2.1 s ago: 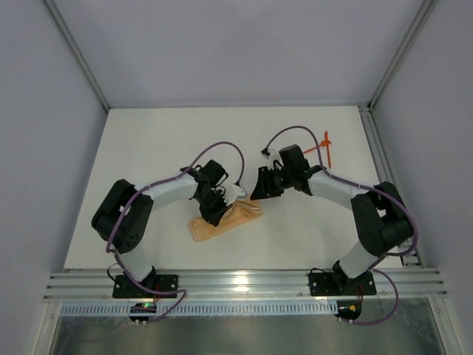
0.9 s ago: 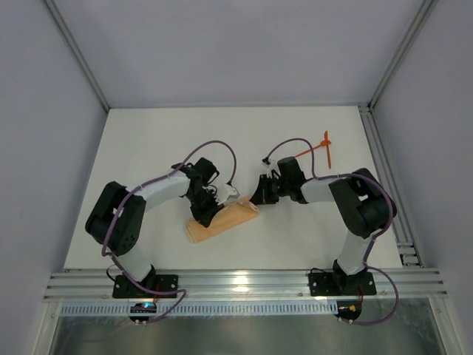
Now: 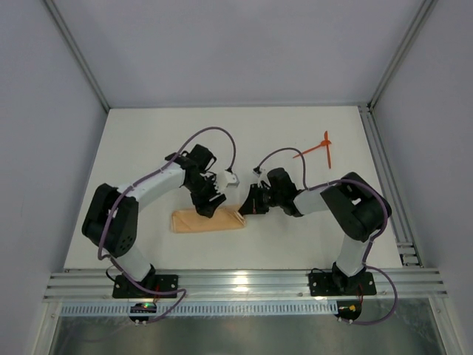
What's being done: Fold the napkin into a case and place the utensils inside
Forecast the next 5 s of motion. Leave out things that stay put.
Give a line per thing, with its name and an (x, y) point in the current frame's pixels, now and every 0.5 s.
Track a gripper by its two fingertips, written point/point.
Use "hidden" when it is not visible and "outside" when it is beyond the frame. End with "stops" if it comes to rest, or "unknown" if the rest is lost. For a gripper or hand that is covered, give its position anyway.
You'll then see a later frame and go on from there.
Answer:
folded peach napkin: (208, 220) (208, 220) (208, 220) (206, 220) (205, 217) (206, 214) (206, 214) (206, 214) (203, 203) (210, 197) (211, 197)
robot's left gripper: (208, 206)/(212, 218) (228, 205)/(230, 217) (232, 213)/(232, 214) (222, 223)/(223, 223) (222, 223)/(222, 223) (222, 216)/(225, 219) (221, 193)/(230, 203) (183, 214)/(189, 220) (181, 190)/(187, 197) (194, 176)/(201, 183) (203, 190)/(209, 198)
robot's right gripper: (239, 212)/(239, 212) (239, 212)/(239, 212) (239, 212)/(239, 212) (239, 212)/(239, 212) (239, 211)/(239, 211) (239, 210)/(239, 210) (239, 210)/(239, 210) (239, 210)/(239, 210) (228, 214)/(228, 214) (230, 214)/(230, 214) (232, 213)/(233, 213)

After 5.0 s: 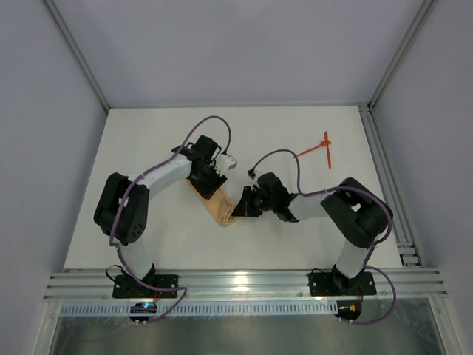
folded peach napkin: (211, 197) (216, 197) (217, 196) (212, 203) (211, 205) (211, 205) (211, 205) (211, 205) (221, 203) (234, 200) (245, 196)
robot's left gripper: (203, 190)/(209, 198) (203, 196)/(209, 203) (204, 191)/(211, 199) (206, 202)/(212, 211) (206, 203)/(212, 212) (191, 189)/(200, 202) (176, 191)/(190, 200) (189, 188)/(198, 192) (196, 183)/(204, 187) (194, 170)/(204, 178) (201, 219)/(200, 229)
robot's right gripper: (232, 213)/(233, 213) (239, 201)/(243, 201) (233, 207)/(235, 207) (221, 224)/(222, 224) (232, 218)/(235, 217) (233, 181)/(237, 179) (219, 178)/(230, 178) (210, 178)/(218, 180) (213, 182)/(213, 182) (242, 186)/(242, 186) (265, 181)/(265, 181)

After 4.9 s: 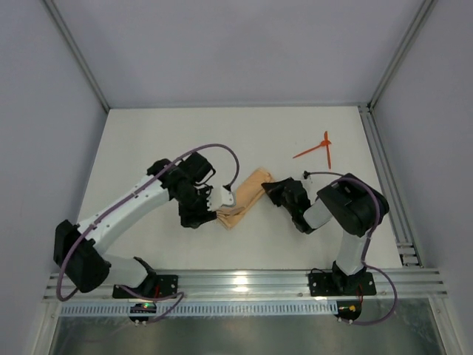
robot's left gripper: (196, 214)/(197, 228) (227, 221)/(225, 228) (228, 211)/(226, 220) (225, 220)/(225, 220) (223, 221)/(222, 221) (221, 218)/(220, 219) (220, 218)/(220, 218) (216, 213)/(216, 214) stops
robot's right gripper: (264, 184)/(264, 184) (266, 180)/(266, 180) (266, 184)/(267, 184) (269, 186)/(274, 192) (252, 159)/(260, 156) (225, 198)/(228, 194) (222, 209)/(228, 200) (221, 208)/(225, 202) (223, 207)/(223, 207) (228, 206)/(228, 206) (222, 212)/(224, 209)

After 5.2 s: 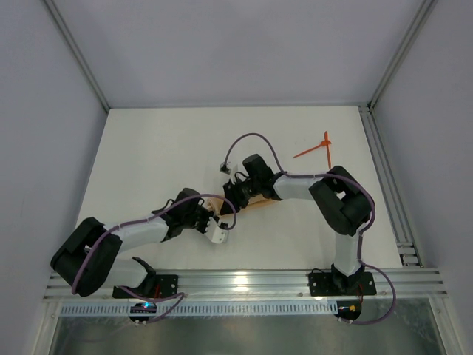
robot's right gripper: (221, 213)/(224, 210) (216, 217)/(221, 211) (215, 213)/(218, 210) (219, 209)/(219, 209) (228, 201)/(228, 201) (229, 196)/(229, 196) (229, 197)/(229, 197) (228, 199)/(228, 199) (228, 202)/(228, 202) (224, 206)/(224, 206) (219, 209)/(219, 209)

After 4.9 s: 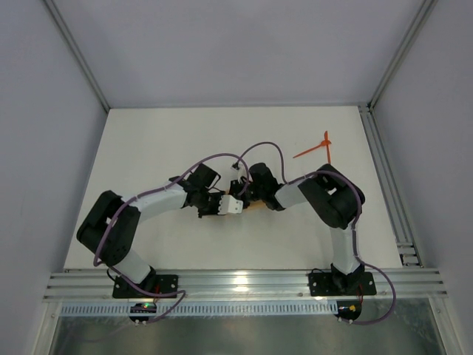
folded peach napkin: (238, 201) (237, 201) (234, 203) (235, 205) (236, 206) (239, 208) (242, 209) (247, 206) (252, 204) (253, 208) (253, 208)
robot's left gripper: (218, 213)/(218, 214) (218, 213)/(218, 213) (218, 212)/(218, 212) (217, 212)/(217, 213) (217, 204)/(216, 212) (216, 209)/(216, 209) (220, 205)/(220, 205) stops
robot's right gripper: (220, 209)/(220, 209) (219, 208)/(219, 208) (216, 210)/(216, 210) (217, 212)/(217, 212) (217, 211)/(217, 211) (219, 210)/(219, 210) (231, 206)/(236, 205) (256, 182)/(265, 181) (259, 187)/(266, 184) (257, 205)/(263, 201) (256, 206)/(264, 200)

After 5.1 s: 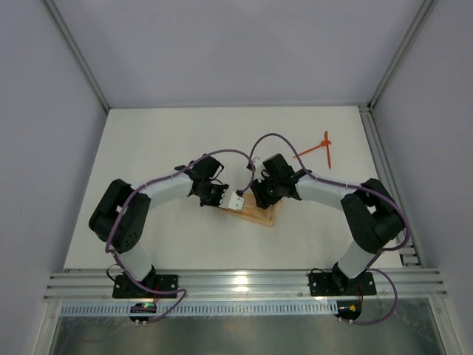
folded peach napkin: (253, 208) (253, 208) (253, 208) (252, 208) (250, 209) (246, 214) (241, 214) (232, 208) (225, 207) (220, 208) (219, 204)
robot's left gripper: (219, 204)/(219, 204) (219, 204)/(219, 204) (219, 203)/(219, 203) (218, 203)/(218, 203) (217, 203)/(217, 203) (217, 202)/(217, 202) (209, 202)/(208, 204) (206, 180)/(205, 191) (187, 190)/(195, 197) (196, 192)/(201, 195) (200, 184)/(203, 186)
robot's right gripper: (258, 205)/(266, 198) (256, 205)/(264, 198) (256, 208)/(264, 201) (259, 203)/(259, 203) (255, 207)/(255, 207) (249, 219)/(249, 219) (243, 217)/(245, 217) (241, 214)/(242, 214) (227, 212)/(228, 213) (223, 217)/(224, 217) (214, 217)/(223, 216)

